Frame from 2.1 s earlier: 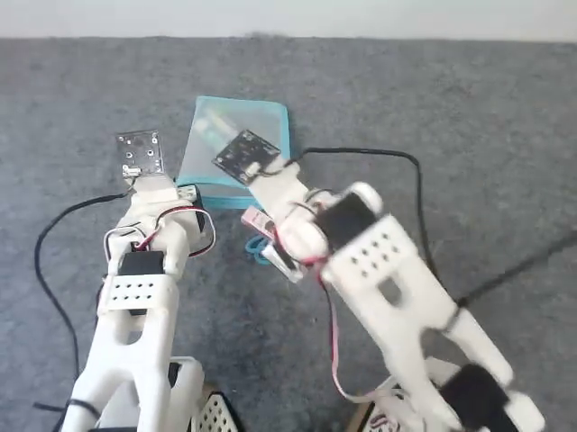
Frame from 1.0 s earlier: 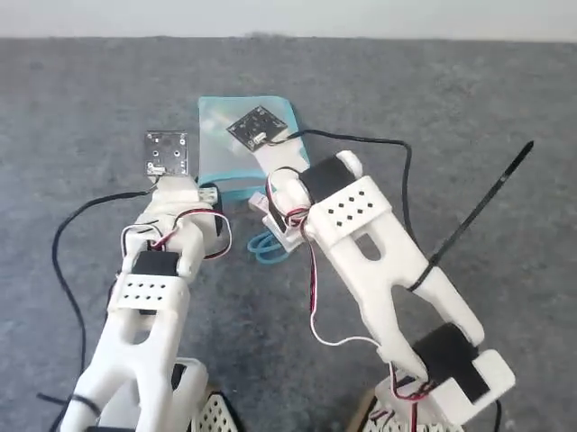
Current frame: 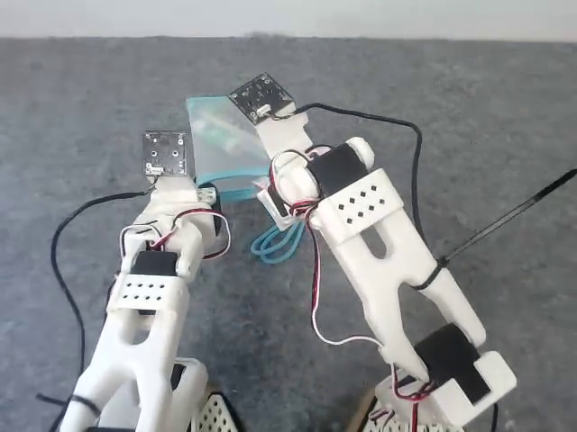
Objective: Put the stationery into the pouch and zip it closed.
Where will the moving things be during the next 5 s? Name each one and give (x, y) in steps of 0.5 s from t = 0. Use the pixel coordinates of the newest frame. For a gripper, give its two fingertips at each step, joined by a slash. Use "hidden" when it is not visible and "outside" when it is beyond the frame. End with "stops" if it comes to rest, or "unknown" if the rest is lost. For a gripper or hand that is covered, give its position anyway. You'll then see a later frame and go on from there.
pink eraser: (271, 189) (262, 183) (245, 167) (240, 159) (243, 162) (243, 165) (242, 165) (242, 165) (242, 165) (242, 165) hidden
left gripper: (197, 187)/(203, 186) (197, 187)/(203, 186) (199, 187)/(205, 186) (197, 186)/(203, 186) (192, 172)/(198, 172) (183, 165)/(190, 164) stops
right gripper: (270, 198)/(282, 185) (259, 191)/(272, 178) (243, 184)/(260, 172) (312, 192)/(329, 182) (308, 208)/(324, 197) (293, 225)/(324, 203) (294, 220)/(327, 197) (301, 198)/(319, 187) (286, 199)/(322, 171) (298, 176)/(355, 130) (284, 161)/(336, 118)

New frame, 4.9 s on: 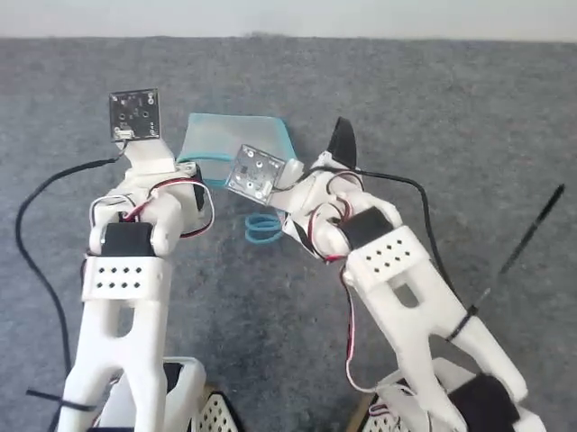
blue-trimmed mesh zipper pouch: (238, 151) (244, 150) (248, 151) (251, 151) (252, 146) (249, 150) (239, 164) (236, 170) (247, 171) (267, 171) (278, 176)
pink eraser: hidden hidden hidden (264, 168) (270, 158) (269, 162) (262, 179) (257, 181) (264, 175) (278, 174) hidden
green and white glue stick: hidden hidden hidden (245, 152) (247, 143) (247, 146) (245, 166) (244, 172) hidden hidden hidden
left gripper: (179, 166)/(185, 165) (188, 167)/(195, 166) (184, 164)/(204, 164) (177, 161)/(213, 161) (195, 185)/(237, 186) (245, 209)/(292, 228) (256, 206)/(290, 227) (233, 196)/(243, 203) (198, 186)/(209, 189) (207, 189)/(218, 193) (227, 197)/(242, 201)
right gripper: (285, 164)/(341, 117) (281, 152)/(317, 121) (285, 155)/(307, 135) (290, 161)/(301, 151) (293, 166)/(300, 160) (292, 172)/(298, 166) (285, 187)/(291, 181) (280, 197)/(287, 191) (291, 202)/(297, 196) (310, 206)/(317, 199) (311, 217)/(318, 211)

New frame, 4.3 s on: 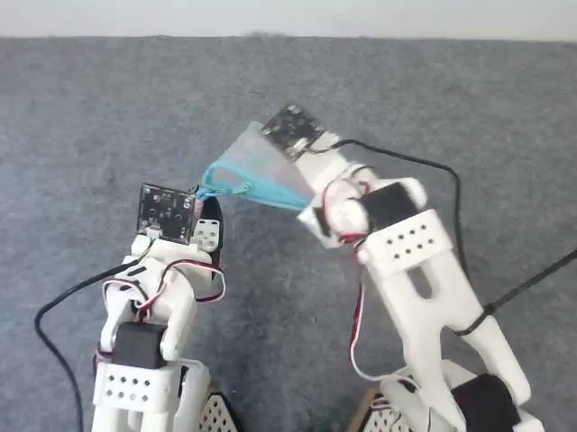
blue-trimmed mesh zipper pouch: (263, 168) (273, 174) (284, 180) (294, 185) (290, 185) (288, 182) (287, 181) (289, 192) (288, 202) stops
pink eraser: (278, 174) hidden hidden hidden (302, 197) (300, 196) (301, 198) (304, 213) (302, 226) stops
green and white glue stick: hidden hidden hidden (273, 169) (274, 163) (273, 161) (272, 161) (271, 172) (270, 183) stops
left gripper: (198, 186)/(209, 190) (219, 194)/(232, 198) (240, 201)/(255, 206) (261, 209)/(279, 214) (261, 210)/(281, 215) (241, 201)/(280, 213) (240, 202)/(289, 225) (245, 200)/(280, 219) (212, 175)/(237, 175) (213, 175)/(237, 176) (196, 187)/(218, 186)
right gripper: (310, 201)/(316, 194) (311, 213)/(317, 206) (311, 225)/(318, 218) (312, 237)/(319, 230) (324, 229)/(333, 221) (337, 228)/(347, 220) (347, 227)/(359, 220) (348, 228)/(360, 221) (349, 229)/(361, 221) (348, 226)/(360, 219) (350, 239)/(361, 233)

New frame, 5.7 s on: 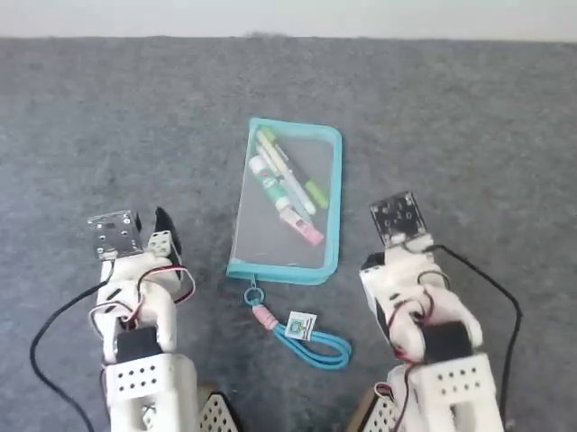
left gripper: (137, 212)/(159, 207) (147, 239)/(168, 236) (151, 245)/(170, 242) (151, 245)/(170, 242) (151, 245)/(170, 242) (151, 245)/(170, 242) (151, 245)/(170, 242) (190, 251)/(210, 249) (203, 274)/(217, 274) (224, 278)/(237, 281) (256, 288)/(268, 293)
right gripper: (370, 257)/(380, 253) (368, 265)/(377, 260) (368, 265)/(377, 261) (375, 271)/(384, 267) (411, 286)/(420, 284) (446, 301)/(455, 301) (467, 311)/(476, 313) stops

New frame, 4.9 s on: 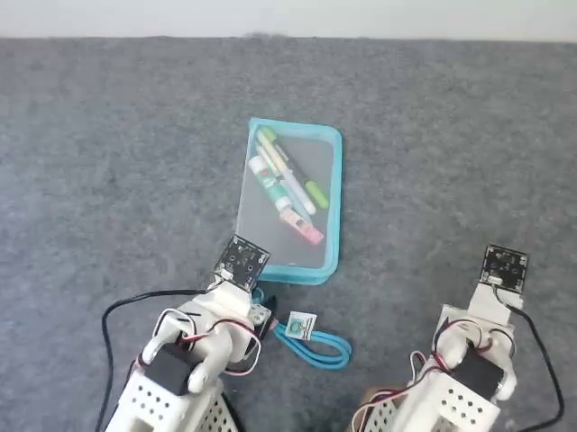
left gripper: (261, 290)/(273, 295) (220, 284)/(232, 287) (115, 297)/(128, 290) (50, 282)/(57, 273) (0, 319)/(0, 308) (0, 325)/(2, 314) (96, 265)/(109, 258) (136, 266)/(150, 262) stops

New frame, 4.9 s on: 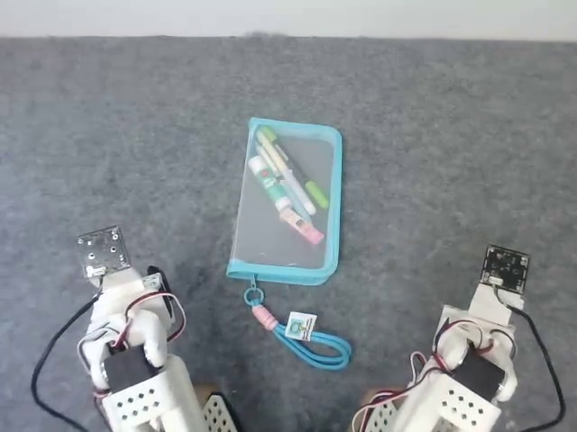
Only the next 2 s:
left gripper: (137, 269)/(151, 266) (138, 269)/(152, 266) (139, 269)/(152, 266) (139, 270)/(152, 266) (144, 280)/(158, 276)

